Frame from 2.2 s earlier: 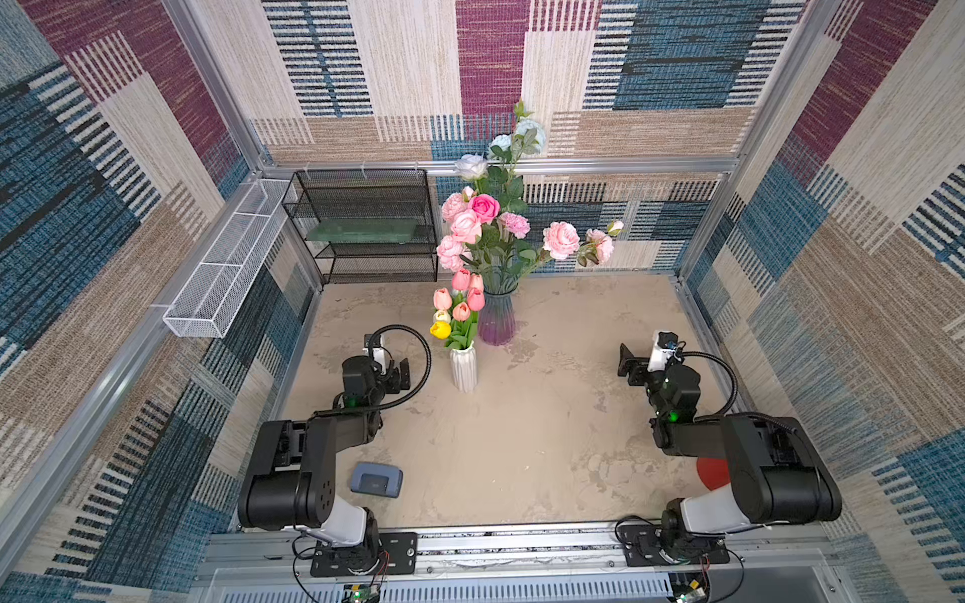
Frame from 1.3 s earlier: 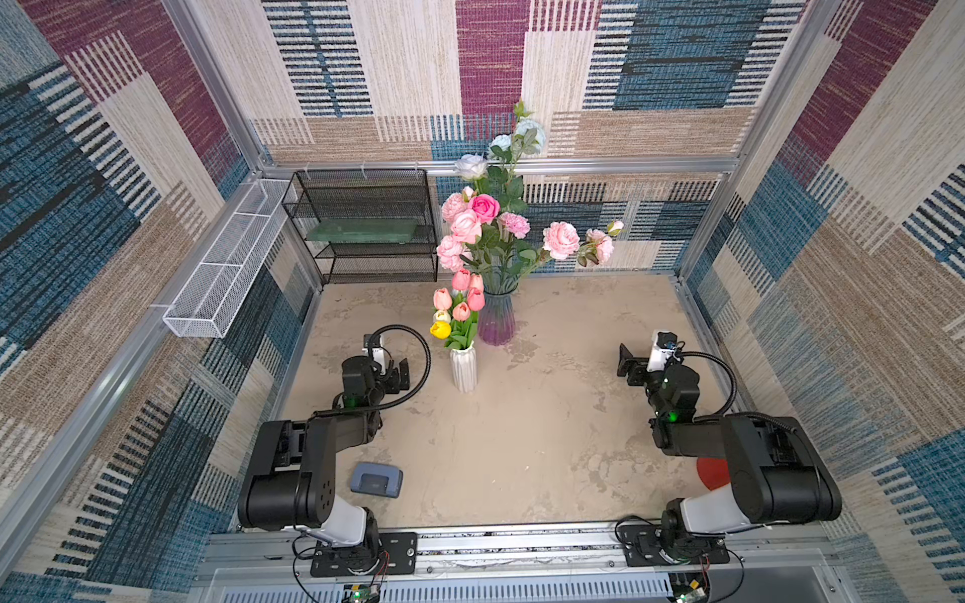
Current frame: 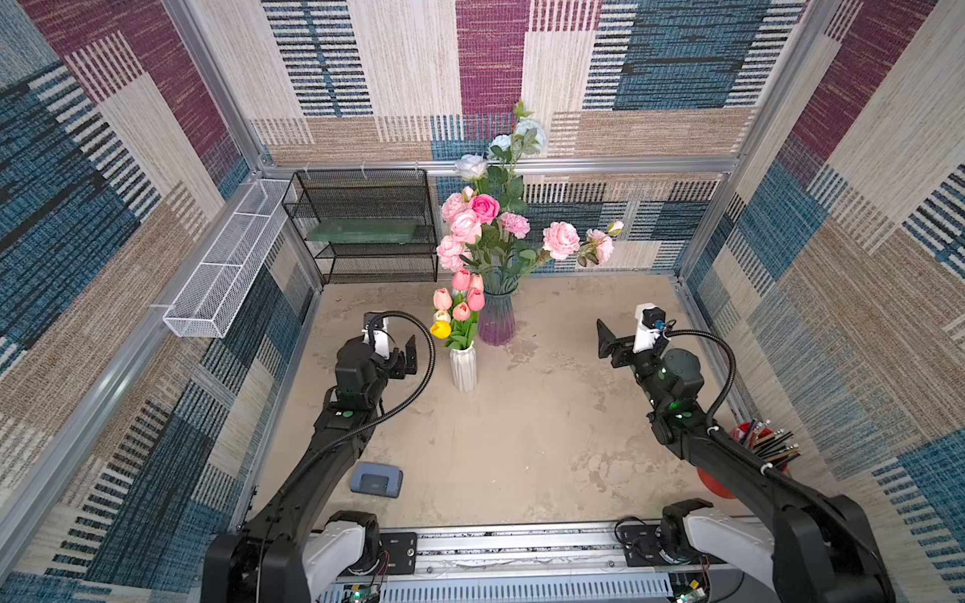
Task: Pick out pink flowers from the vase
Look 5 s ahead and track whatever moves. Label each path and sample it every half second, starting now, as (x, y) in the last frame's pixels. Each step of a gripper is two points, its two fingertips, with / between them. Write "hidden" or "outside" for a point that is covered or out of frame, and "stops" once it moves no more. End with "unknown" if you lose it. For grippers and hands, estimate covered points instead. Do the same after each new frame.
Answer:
pale pink peony stem: (559, 255) (559, 255) (559, 255) (559, 255) (559, 255) (559, 255) (559, 255) (559, 255) (559, 257) (553, 253) (556, 236)
robot's left gripper: (371, 335)/(412, 338) (362, 373)/(407, 375) (378, 418)/(418, 410) (399, 424)/(436, 419) (391, 412)/(431, 413) (388, 412)/(429, 413) (395, 411)/(434, 414) (397, 411)/(434, 414) (394, 411)/(431, 413) stops
robot's right gripper: (600, 321)/(637, 314) (578, 343)/(615, 319) (606, 349)/(642, 338) (553, 361)/(588, 342) (539, 311)/(566, 305) (532, 306)/(549, 298) (522, 302)/(534, 294) (514, 281)/(526, 275) (514, 279)/(519, 277) (516, 276)/(517, 275) (519, 262)/(521, 261)

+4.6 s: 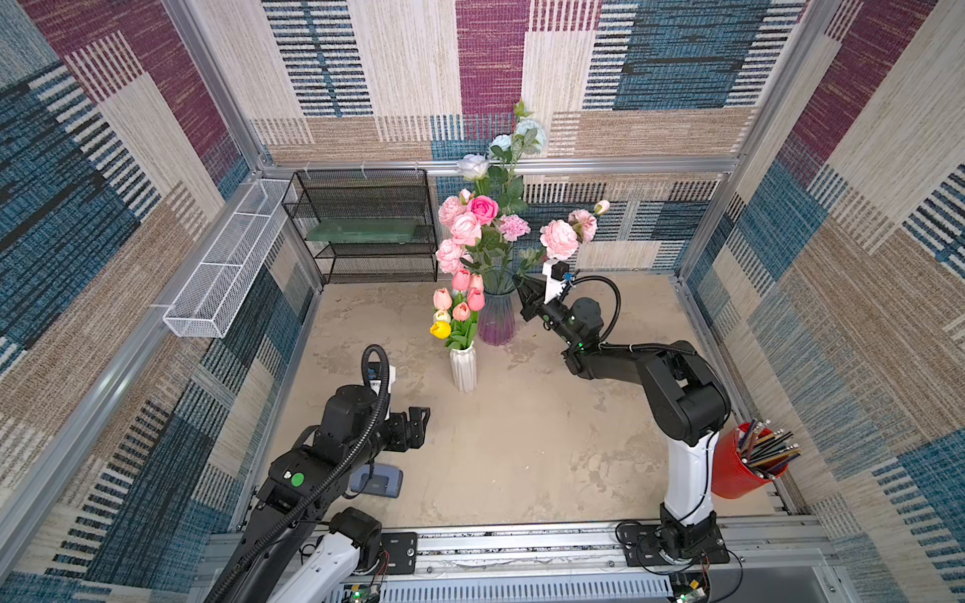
pale pink peony stem: (552, 252) (557, 232) (569, 210) (636, 193) (628, 245) (597, 308) (601, 334) (603, 340) (572, 330) (560, 325) (562, 329)
robot's left gripper: (391, 410)/(428, 412) (389, 410)/(427, 412) (388, 410)/(425, 411) (383, 401)/(421, 404) (413, 392)/(442, 406) (494, 416)/(516, 455) (521, 419)/(536, 454) (536, 431)/(537, 434) (528, 435)/(529, 437) (525, 447)/(526, 450) (530, 460)/(531, 462)
robot's right gripper: (515, 275)/(517, 274) (519, 259)/(521, 258) (537, 237)/(539, 236) (583, 221)/(585, 219) (580, 291)/(582, 289) (555, 354)/(556, 352) (563, 386)/(563, 383) (563, 390)/(564, 387) (569, 419)/(568, 385) (546, 445)/(542, 400) (525, 448)/(520, 420)

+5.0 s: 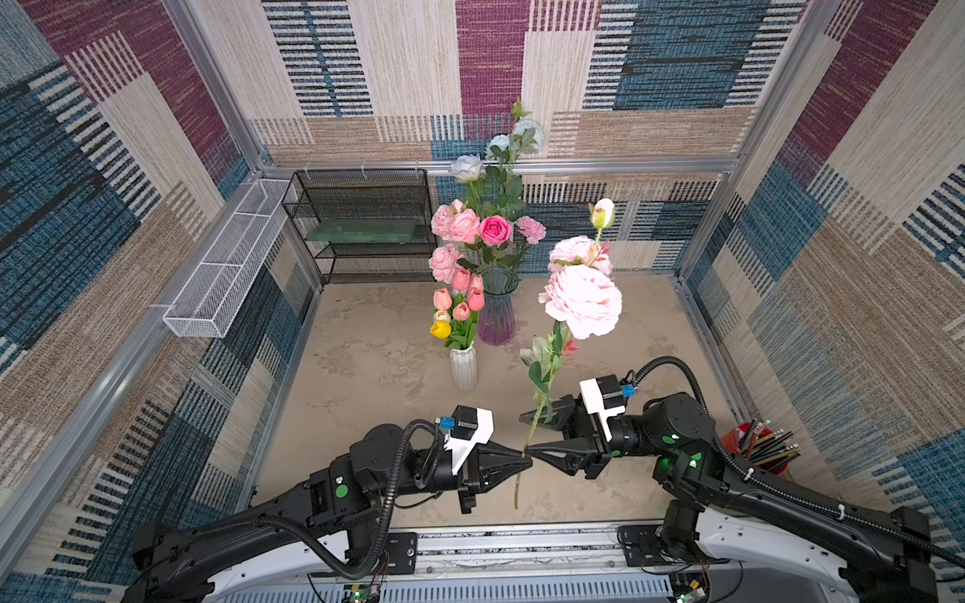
pale pink peony stem: (562, 329) (584, 327) (627, 282) (595, 317) (562, 353) stops
robot's left gripper: (530, 460)/(531, 462) (528, 452)/(531, 468) (482, 429)/(495, 454) (460, 440)/(475, 462) (446, 441)/(461, 462) (446, 440)/(461, 462) (438, 435)/(455, 456) (420, 439)/(437, 460) (406, 436)/(424, 457) stops
robot's right gripper: (525, 448)/(520, 420) (527, 436)/(526, 433) (590, 334)/(591, 334) (575, 362)/(576, 362) (558, 389)/(559, 389) (558, 385)/(568, 388) (563, 350)/(574, 349) (551, 312)/(563, 304) (526, 280)/(538, 275) (518, 278)/(528, 274) (511, 264)/(517, 262)

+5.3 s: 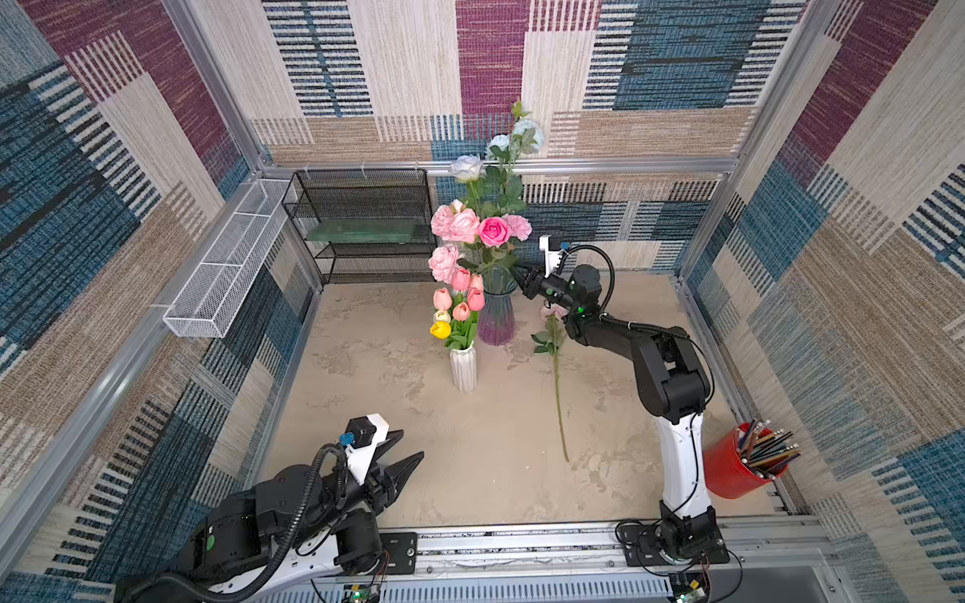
pink carnation: (508, 258) (518, 245) (554, 210) (586, 216) (567, 300) (570, 331) (573, 346) (567, 352) (558, 358) (550, 362) (540, 362)
robot's left gripper: (404, 434)/(423, 454) (404, 434)/(423, 454) (404, 434)/(423, 454) (410, 436)/(429, 457) (470, 438)/(487, 463) (517, 406)/(538, 438) (523, 396)/(543, 423) (538, 410)/(544, 419) (534, 417)/(535, 418) stops
robot's right gripper: (507, 263)/(509, 262) (518, 255)/(518, 255) (548, 215)/(549, 215) (591, 212)/(592, 212) (562, 310)/(563, 310) (567, 342)/(567, 341) (569, 357)/(570, 356) (565, 365)/(565, 364) (560, 377)/(563, 361) (552, 413)/(558, 388) (529, 413)/(534, 394)

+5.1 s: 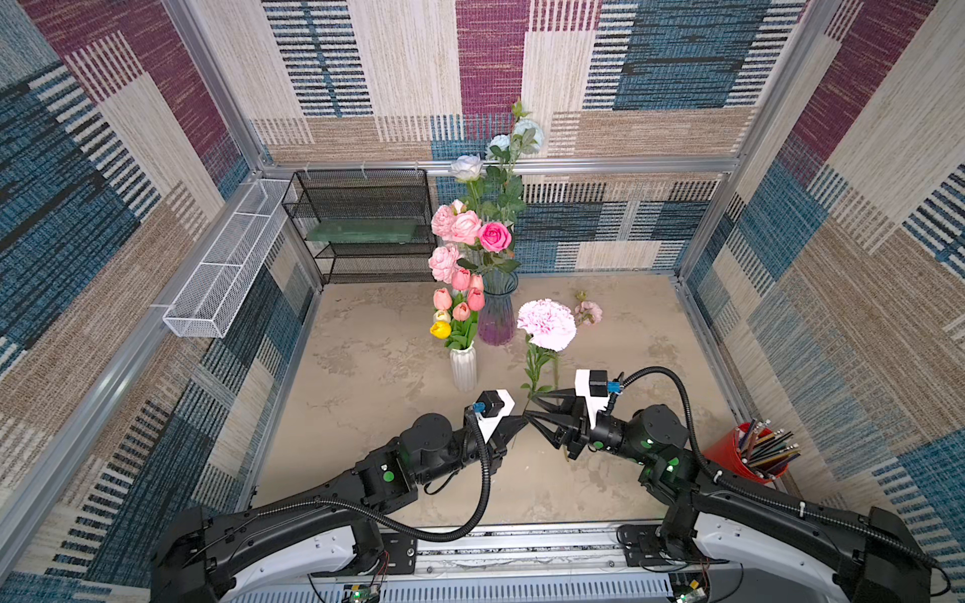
pink carnation: (538, 362) (559, 356) (580, 350) (589, 351) (578, 361) (570, 366) stops
robot's left gripper: (527, 419)/(527, 420) (525, 418)/(528, 423) (488, 408)/(505, 428) (437, 431)/(451, 446) (427, 437)/(441, 452) (430, 438)/(443, 452) (430, 438)/(443, 452) (431, 438)/(444, 452) (433, 438)/(446, 453) (424, 435)/(437, 450) (421, 434)/(434, 448)
robot's right gripper: (524, 413)/(528, 396) (522, 403)/(522, 402) (557, 375)/(557, 375) (583, 385)/(583, 385) (573, 400)/(574, 400) (569, 393)/(570, 394) (565, 391)/(576, 392) (566, 368)/(579, 365) (514, 324)/(528, 307) (499, 295)/(512, 281) (490, 281)/(497, 274)

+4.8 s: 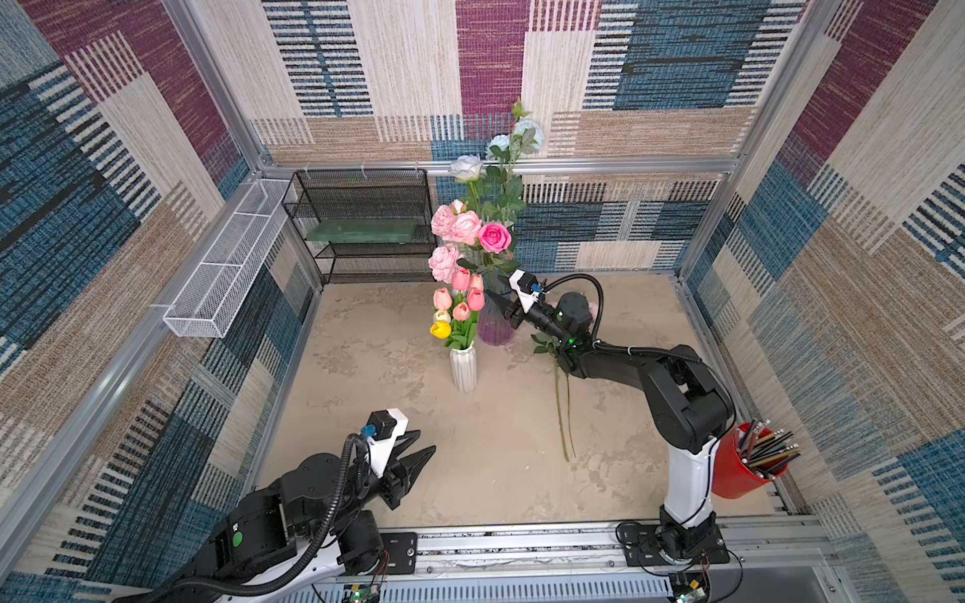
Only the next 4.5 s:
hot pink rose: (492, 267) (490, 261) (498, 249) (533, 233) (576, 214) (584, 238) (561, 278) (558, 284) (559, 302) (573, 312)
robot's left gripper: (421, 434)/(435, 448) (420, 434)/(434, 448) (421, 434)/(435, 449) (421, 436)/(435, 451) (421, 436)/(435, 451) (419, 435)/(433, 451) (454, 426)/(469, 445) (482, 409)/(499, 433) (516, 390)/(542, 427) (543, 376)/(567, 410)
robot's right gripper: (489, 289)/(499, 277) (489, 277)/(490, 275) (494, 265)/(495, 264) (516, 231)/(517, 230) (549, 211)/(550, 209) (552, 277)/(554, 276) (535, 320)/(536, 319) (537, 329)/(538, 328) (544, 347)/(545, 346) (552, 351)/(553, 350)

